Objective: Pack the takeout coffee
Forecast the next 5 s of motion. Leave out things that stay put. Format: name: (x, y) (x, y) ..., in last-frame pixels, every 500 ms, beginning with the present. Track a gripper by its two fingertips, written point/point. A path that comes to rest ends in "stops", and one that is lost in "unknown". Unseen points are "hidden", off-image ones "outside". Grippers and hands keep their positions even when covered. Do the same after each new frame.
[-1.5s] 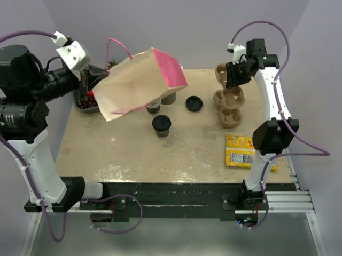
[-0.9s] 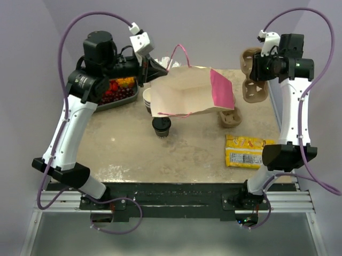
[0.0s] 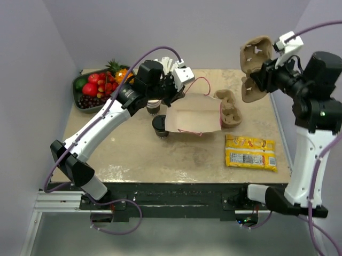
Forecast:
paper bag with pink handles: (193, 113) (195, 113) (197, 113) (199, 113) (198, 115) (197, 118) (196, 119) (196, 120) (195, 121) (195, 119) (195, 117)
cardboard cup carrier: (255, 69) (233, 78) (211, 87) (192, 97) (193, 108) (195, 118) (195, 119) (195, 121) (196, 121) (195, 119) (194, 117)
robot's left gripper: (184, 95)/(184, 95) (184, 98)/(184, 98) (185, 103)/(185, 103) stops
robot's right gripper: (253, 73)/(260, 69) (243, 99)/(249, 91) (228, 105)/(231, 96) (196, 106)/(196, 97) (199, 120)/(198, 112) (198, 120)/(197, 113) (199, 127)/(197, 120) (198, 125)/(197, 118) (198, 126)/(197, 119) (197, 125)/(196, 118) (197, 123)/(196, 116)

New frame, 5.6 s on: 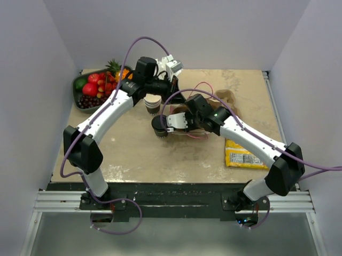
robot's left gripper: (187, 102)/(187, 102) (186, 105)/(186, 105) (187, 109)/(187, 109) (187, 107)/(187, 107) (184, 103)/(184, 103) stops
robot's right gripper: (196, 121)/(195, 114) (196, 121)/(196, 115) (194, 123)/(192, 117) (193, 121)/(192, 115) (196, 120)/(196, 114) (195, 121)/(195, 115) (196, 118)/(196, 113) (195, 117)/(194, 112) (194, 115)/(193, 110) stops

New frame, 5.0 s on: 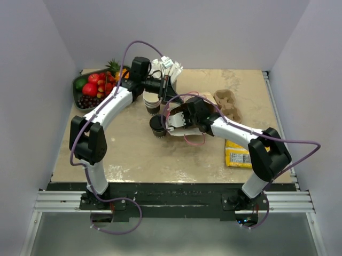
paper bag with pink handles: (191, 114) (190, 113) (192, 113) (192, 110) (192, 108) (191, 107) (190, 108) (204, 106) (201, 99) (203, 99) (197, 112)
cardboard cup carrier: (191, 114) (190, 113) (190, 112) (188, 109) (188, 108) (188, 107) (188, 108) hidden hidden hidden hidden
robot's left gripper: (183, 102)/(183, 102) (183, 102)/(183, 102) (183, 101)/(183, 101) (183, 101)/(183, 101) (183, 101)/(183, 101) (183, 101)/(183, 101) (184, 100)/(184, 100) (190, 71)/(190, 71) (195, 70)/(195, 70) (198, 43)/(198, 43) (180, 59)/(181, 60)
robot's right gripper: (192, 113)/(191, 108) (191, 112)/(190, 106) (195, 113)/(195, 103) (200, 104)/(204, 91) (209, 137)/(210, 120) (209, 137)/(211, 120) (201, 122)/(201, 121) (205, 79)/(205, 78) (210, 79)/(210, 78) stops

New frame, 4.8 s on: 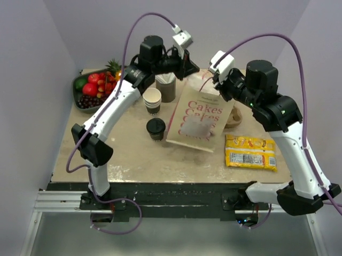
paper bag with pink handles: (199, 113) (195, 111) (196, 117) (199, 120) (201, 121) (202, 122) (203, 123) (200, 125) (197, 131) (193, 127) (191, 120)
cardboard cup carrier: hidden hidden (197, 121) (200, 122) (200, 122) (200, 124) (202, 126) (199, 126) (194, 131) (191, 132) (190, 127)
robot's left gripper: (198, 68)/(198, 68) (183, 65)/(188, 70) (178, 72)/(185, 78) (175, 76)/(183, 82) (178, 95)/(185, 99) (182, 97)/(189, 102) (188, 104)/(194, 109) (194, 99)/(194, 99) (196, 128)/(196, 128) (193, 113)/(193, 113) (189, 96)/(189, 96)
robot's right gripper: (214, 80)/(214, 80) (210, 84)/(210, 84) (207, 116)/(212, 107) (199, 102)/(211, 84) (207, 85)/(224, 73) (213, 97)/(222, 90) (216, 97)/(216, 97) (220, 110)/(220, 110) (219, 126)/(219, 125) (216, 116)/(216, 116) (211, 116)/(211, 116)

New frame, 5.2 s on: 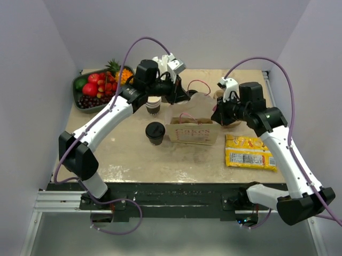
robot's left gripper: (190, 98)/(190, 98) (174, 78)/(181, 85) (106, 73)/(119, 72) (95, 87)/(106, 84) (96, 90)/(107, 87) (97, 90)/(108, 87) (99, 92)/(109, 89) stops
robot's right gripper: (212, 117)/(212, 117) (204, 107)/(218, 100) (171, 89)/(183, 69) (130, 134)/(137, 116) (143, 133)/(150, 116) (150, 132)/(157, 116) (150, 134)/(157, 119) (150, 135)/(157, 120) stops

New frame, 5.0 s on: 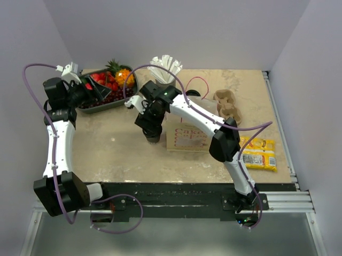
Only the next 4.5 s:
black lidded coffee cup: (152, 132) (171, 116) (190, 99) (204, 90) (199, 102) (199, 112) (199, 118) (199, 123) (198, 126) (197, 127)
robot's left gripper: (100, 92)/(110, 89) (105, 89)/(115, 87) (160, 85)/(166, 90) (179, 91)/(185, 98) (178, 95)/(183, 100) (178, 95)/(183, 99) (178, 96)/(183, 101) (177, 98)/(183, 102) (176, 100)/(181, 104) (175, 100)/(180, 104)
robot's right gripper: (150, 134)/(155, 121) (155, 91)/(165, 76) (203, 71)/(221, 57) (206, 95)/(221, 79) (198, 106)/(210, 91) (197, 113)/(206, 98) (195, 122)/(203, 109) (198, 130)/(205, 117) (199, 135)/(206, 122) (197, 135)/(204, 122)

